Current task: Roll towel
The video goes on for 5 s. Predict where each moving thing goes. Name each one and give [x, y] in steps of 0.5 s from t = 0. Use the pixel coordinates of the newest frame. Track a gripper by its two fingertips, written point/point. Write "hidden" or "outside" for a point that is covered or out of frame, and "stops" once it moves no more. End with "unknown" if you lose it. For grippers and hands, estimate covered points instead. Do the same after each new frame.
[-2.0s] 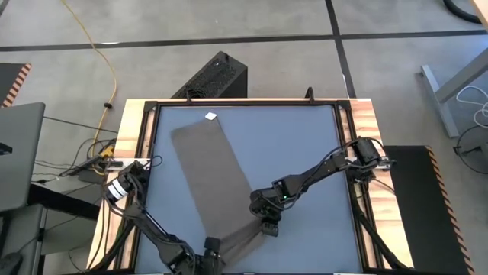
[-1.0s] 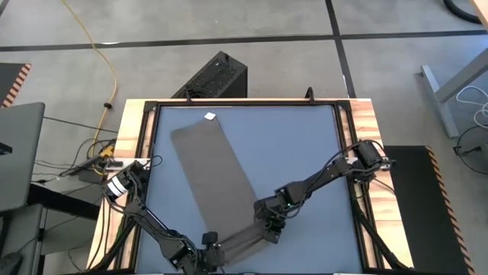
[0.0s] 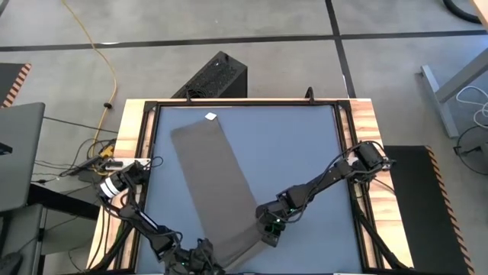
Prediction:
robot's left gripper: outside [219, 273]/[219, 273] [218, 269]/[218, 269] [217, 269]/[217, 269] [219, 266]/[219, 266] [220, 264]/[220, 264] [220, 264]/[220, 264] [220, 264]/[220, 264] [218, 264]/[218, 264] [217, 265]/[217, 265] [213, 267]/[214, 267]
robot's right gripper: [268, 237]/[268, 236] [267, 233]/[267, 233] [266, 232]/[266, 231] [267, 234]/[267, 233] [267, 230]/[269, 225] [278, 243]/[274, 236] [272, 243]/[267, 231] [268, 247]/[263, 236] [271, 246]/[270, 245] [274, 246]/[274, 246] [274, 241]/[274, 241]

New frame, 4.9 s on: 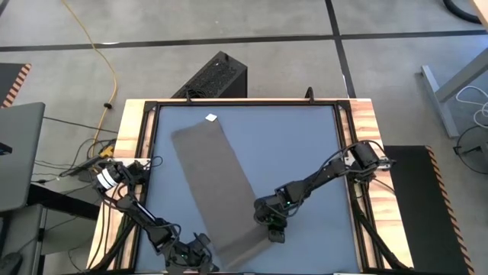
robot's left gripper: [214, 267]/[215, 267] [227, 258]/[227, 258] [238, 247]/[238, 255] [239, 254]/[239, 264] [239, 260]/[240, 269] [233, 263]/[233, 263] [227, 259]/[227, 259] stops
robot's right gripper: [273, 241]/[273, 240] [274, 240]/[274, 240] [272, 239]/[273, 239] [272, 238]/[272, 238] [272, 237]/[272, 237] [272, 237]/[272, 237] [271, 237]/[271, 237] [271, 235]/[273, 230] [278, 240]/[275, 232] [286, 252]/[280, 244] [280, 252]/[275, 243]

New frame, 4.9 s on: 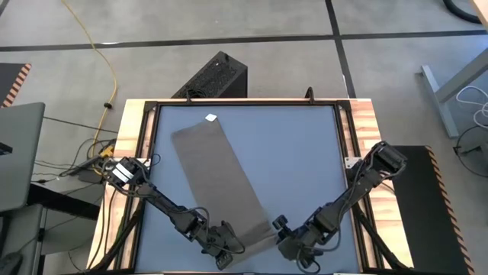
gray towel: [220, 192] [220, 192] [219, 191] [219, 191] [222, 194] [228, 200] [227, 198] [224, 193] [220, 188] [220, 183] [220, 184]
robot's left gripper: [226, 258]/[226, 258] [226, 258]/[226, 258] [227, 258]/[227, 258] [226, 259]/[227, 263] [220, 254]/[222, 258] [228, 255]/[228, 261] [230, 260]/[230, 269] [222, 254]/[223, 263] [219, 242]/[221, 250] [210, 229]/[212, 235] [211, 222]/[212, 229]
robot's right gripper: [281, 253]/[276, 245] [274, 248]/[269, 240] [269, 241]/[265, 233] [270, 242]/[267, 235] [273, 245]/[273, 244] [280, 255]/[280, 254] [270, 246]/[271, 244] [266, 245]/[267, 244] [253, 223]/[254, 223] [261, 237]/[262, 236] [260, 238]/[261, 237]

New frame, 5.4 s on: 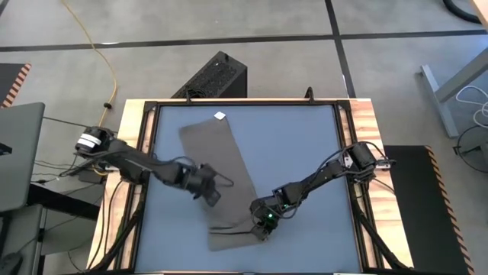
gray towel: [220, 184] [218, 173] [217, 163] [218, 163] [218, 163] [218, 163] [218, 163] [219, 164] [220, 164] [221, 166] [221, 168]
robot's left gripper: [213, 187]/[216, 190] [210, 170]/[211, 171] [205, 153]/[205, 153] [225, 185]/[225, 185] [218, 230]/[218, 231] [227, 230]/[227, 239] [219, 220]/[221, 229] [213, 218]/[215, 223] [214, 223]/[214, 223] [215, 224]/[215, 224] [219, 230]/[219, 230]
robot's right gripper: [259, 238]/[260, 238] [253, 224]/[254, 224] [249, 212]/[250, 211] [249, 213]/[250, 212] [248, 212]/[249, 211] [249, 213]/[249, 212] [249, 214]/[250, 214] [250, 217]/[251, 217] [252, 219]/[253, 218] [259, 212]/[263, 207] [257, 221]/[257, 212]

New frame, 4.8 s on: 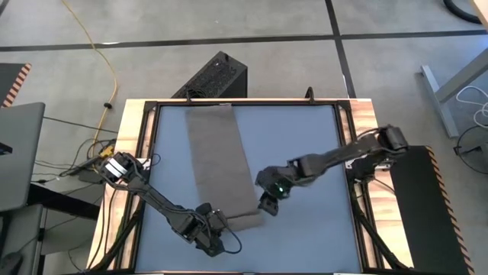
gray towel: [221, 168] [221, 168] [221, 168] [221, 169] [220, 176] [223, 183] [226, 189] stops
robot's left gripper: [218, 230]/[218, 230] [220, 231]/[220, 231] [221, 231]/[221, 231] [222, 232]/[222, 232] [222, 241]/[222, 241] [222, 256]/[222, 256] [217, 250]/[217, 250] [214, 241]/[214, 244] [229, 246]/[229, 248] [228, 239]/[229, 243] [226, 242]/[226, 245]
robot's right gripper: [258, 208]/[260, 202] [256, 233]/[255, 223] [254, 231]/[252, 222] [255, 223]/[254, 214] [262, 230]/[262, 229] [266, 239]/[266, 238] [263, 234]/[263, 233] [263, 227]/[264, 226] [263, 226]/[263, 225] [263, 228]/[264, 227] [266, 229]/[268, 221]

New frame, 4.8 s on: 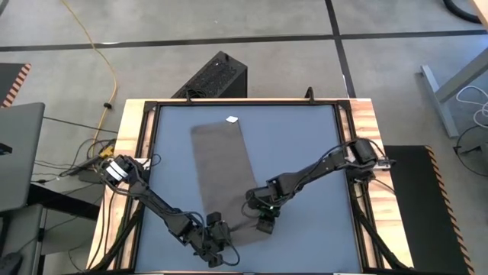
robot's left gripper: [227, 240]/[227, 244] [227, 243]/[227, 246] [227, 244]/[227, 247] [227, 250]/[227, 253] [228, 251]/[228, 254] [228, 250]/[228, 254] [223, 246]/[223, 250] [219, 247]/[219, 251] [222, 259]/[221, 263] [223, 251]/[222, 261] [221, 250]/[221, 260]
robot's right gripper: [265, 229]/[267, 223] [266, 239]/[264, 229] [269, 242]/[266, 231] [264, 236]/[263, 229] [266, 247]/[266, 245] [262, 244]/[262, 242] [260, 232]/[260, 230] stops

